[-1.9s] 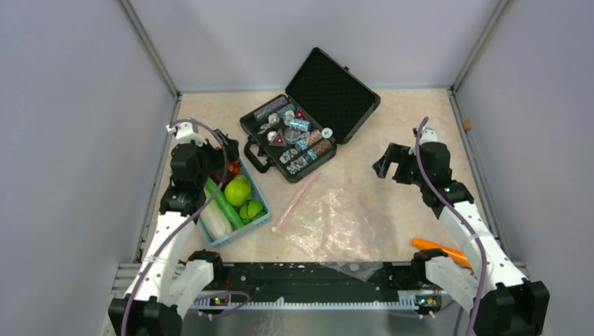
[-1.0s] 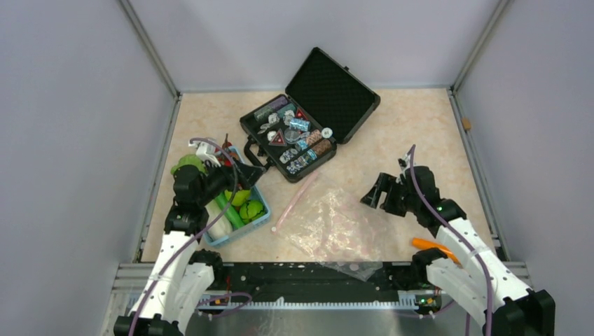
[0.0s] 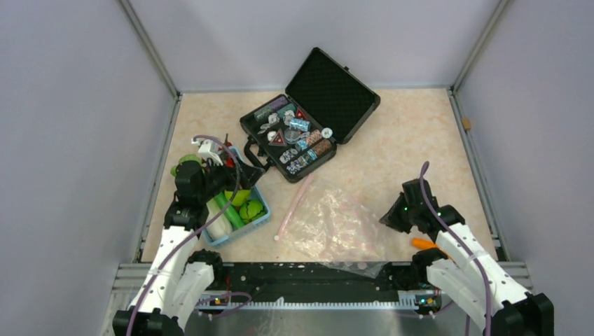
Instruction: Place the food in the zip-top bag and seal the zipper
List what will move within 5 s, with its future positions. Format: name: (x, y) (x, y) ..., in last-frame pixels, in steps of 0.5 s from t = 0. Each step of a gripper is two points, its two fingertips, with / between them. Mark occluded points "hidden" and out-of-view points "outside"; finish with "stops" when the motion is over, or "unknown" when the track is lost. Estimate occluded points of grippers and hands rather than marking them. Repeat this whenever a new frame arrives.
clear zip-top bag: (335, 226) (358, 208) (362, 207) (362, 207) (362, 207) (362, 207) (362, 207) (361, 207) (356, 205) (352, 193) (352, 194)
robot's left gripper: (245, 170)/(263, 169) (248, 172)/(266, 171) (245, 171)/(263, 170) (237, 172)/(256, 169) (224, 172)/(244, 167) (222, 174)/(242, 168) (214, 180)/(234, 169) (215, 180)/(234, 169) (236, 175)/(254, 170) (284, 192)/(299, 194) (301, 190)/(313, 192)
robot's right gripper: (381, 221)/(383, 222) (383, 170)/(389, 171) (368, 151)/(387, 153) (316, 201)/(331, 195) (314, 211)/(327, 207) (312, 211)/(324, 207) (314, 214)/(326, 210) (319, 211)/(320, 211) (315, 207)/(316, 206) (319, 187)/(319, 187) (319, 191)/(320, 191)

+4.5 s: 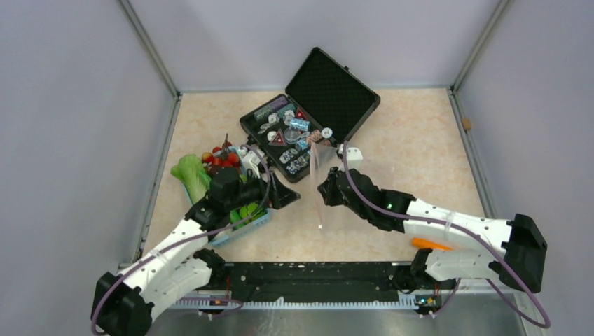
robot's left gripper: (284, 192)/(299, 195) (301, 189)/(313, 192) (309, 185)/(315, 186) (314, 187)/(314, 187) (314, 185)/(323, 186) (319, 188)/(319, 188) (320, 184)/(320, 184) (321, 183)/(321, 183) (316, 185)/(316, 185) (308, 191)/(308, 191) (306, 186)/(317, 187)
robot's right gripper: (319, 187)/(319, 187) (319, 191)/(320, 191) (316, 195)/(317, 195) (325, 191)/(326, 191) (325, 190)/(326, 190) (325, 188)/(326, 188) (322, 194)/(331, 192) (321, 195)/(328, 194) (331, 190)/(332, 190) (343, 178)/(344, 178) (336, 183)/(337, 183)

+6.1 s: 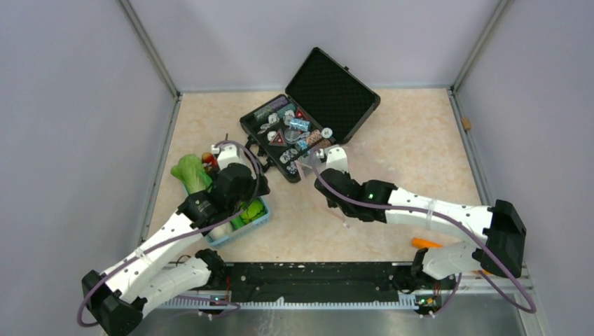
long napa cabbage: (203, 197) (203, 197) (203, 197) (203, 197) (203, 197) (204, 196) (204, 195) (203, 188) (207, 174) (234, 159) (279, 164)
robot's left gripper: (239, 186)/(265, 179) (215, 197)/(240, 183) (202, 209)/(221, 195) (203, 213)/(220, 198) (198, 213)/(212, 198) (200, 217)/(214, 202) (206, 213)/(214, 205) (209, 203)/(209, 203) (205, 186)/(205, 186) (227, 177)/(227, 177) (258, 174)/(258, 174)

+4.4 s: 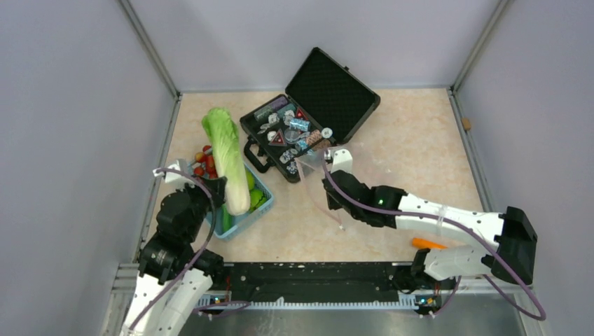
clear zip-top bag: (345, 184) (349, 184) (347, 188) (347, 191) (348, 197) (349, 201) (349, 197) (349, 194) (345, 191) (343, 189) (339, 189)
long napa cabbage: (227, 159) (275, 162) (306, 178) (307, 185) (307, 190) (305, 192) (297, 181) (286, 168) (280, 160) (278, 153) (280, 151)
robot's left gripper: (224, 178)/(224, 178) (258, 175)/(258, 175) (285, 187)/(285, 187) (290, 200)/(293, 201) (295, 200)/(310, 204) (301, 188)/(317, 194) (305, 189)/(318, 195) (279, 168)/(294, 172) (278, 160)/(286, 169) (280, 153)/(286, 164) (282, 150)/(290, 161)

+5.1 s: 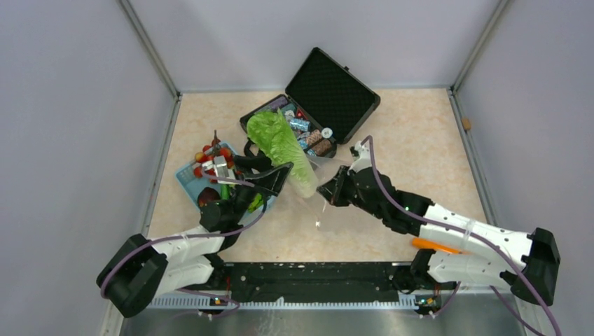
clear zip-top bag: (339, 188) (332, 186) (328, 186) (323, 187) (318, 188) (315, 186) (318, 177) (332, 163) (335, 160) (342, 163) (318, 186)
long napa cabbage: (280, 151) (286, 149) (293, 164) (301, 182) (309, 199) (309, 196) (317, 189) (337, 180) (340, 175) (352, 178) (327, 200)
robot's left gripper: (283, 150)/(291, 161) (289, 149)/(298, 162) (285, 152)/(300, 169) (287, 150)/(306, 167) (284, 170)/(303, 180) (302, 176)/(302, 176) (305, 142)/(305, 142) (314, 138)/(314, 138) (319, 130)/(319, 130) (324, 131)/(324, 131) (292, 176)/(292, 176)
robot's right gripper: (318, 188)/(319, 188) (316, 178)/(316, 178) (318, 174)/(318, 174) (320, 176)/(321, 176) (323, 170)/(324, 170) (323, 172)/(323, 172) (338, 162)/(339, 162) (355, 140)/(356, 140) (357, 148)/(358, 148) (358, 145)/(359, 145) (327, 183)/(328, 183)

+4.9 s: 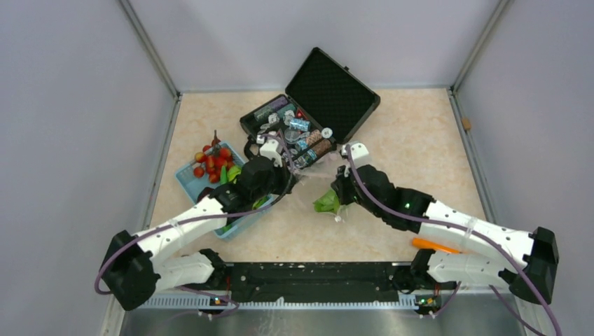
long napa cabbage: (330, 200) (317, 199) (324, 192) (327, 194) (326, 196) (322, 198) (322, 198) stops
green apple: (239, 179) (239, 179) hidden (239, 179) (239, 179) (239, 179) (239, 179) (238, 178) (237, 176) (263, 174) (293, 196)
robot's left gripper: (297, 178)/(297, 178) (277, 177)/(286, 177) (256, 181)/(279, 181) (225, 181)/(250, 172) (224, 182)/(249, 173) (227, 183)/(250, 174) (232, 183)/(251, 175) (234, 184)/(250, 178) (230, 180)/(246, 174) (257, 173)/(269, 175) (287, 190)/(293, 200)
robot's right gripper: (333, 183)/(333, 183) (319, 181)/(320, 181) (332, 169)/(333, 169) (333, 170)/(334, 170) (332, 172)/(332, 172) (327, 175)/(327, 175) stops

